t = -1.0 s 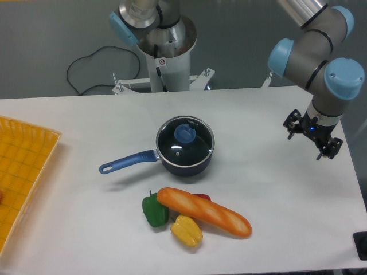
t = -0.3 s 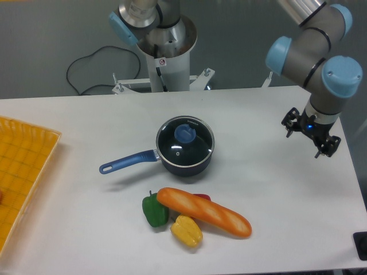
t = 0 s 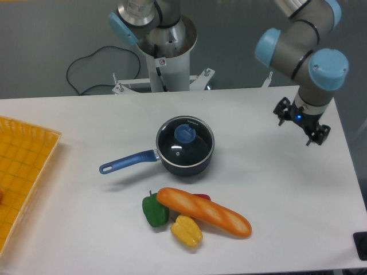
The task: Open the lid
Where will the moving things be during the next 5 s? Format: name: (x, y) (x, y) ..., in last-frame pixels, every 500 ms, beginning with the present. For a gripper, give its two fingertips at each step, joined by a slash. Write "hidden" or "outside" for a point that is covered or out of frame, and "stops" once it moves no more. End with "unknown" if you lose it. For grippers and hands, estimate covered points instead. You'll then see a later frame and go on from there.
gripper: (309, 142)/(283, 124) (304, 121)/(277, 105) (290, 116)/(263, 100) (242, 128)/(215, 112) (214, 121)/(190, 104) (212, 123)/(188, 108) (207, 134)/(183, 118) (203, 137)/(180, 121) (201, 137)/(178, 120) (201, 139)/(178, 122) (201, 141)/(178, 125)

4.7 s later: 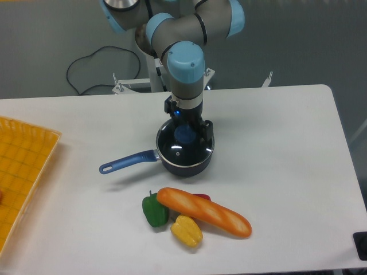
glass lid with blue knob: (185, 142) (185, 142) (185, 142) (185, 142) (185, 142) (185, 142) (185, 142) (185, 141) (186, 141) (192, 141) (197, 140)
gripper: (201, 140)/(178, 124) (198, 143)/(175, 127) (198, 144)/(175, 128) (196, 144)/(173, 128) (196, 144)/(173, 128) (195, 144)/(173, 128) (195, 143)/(174, 128) (193, 142)/(176, 130) (193, 142)/(179, 132) (196, 141)/(183, 131) (213, 141)/(199, 131)

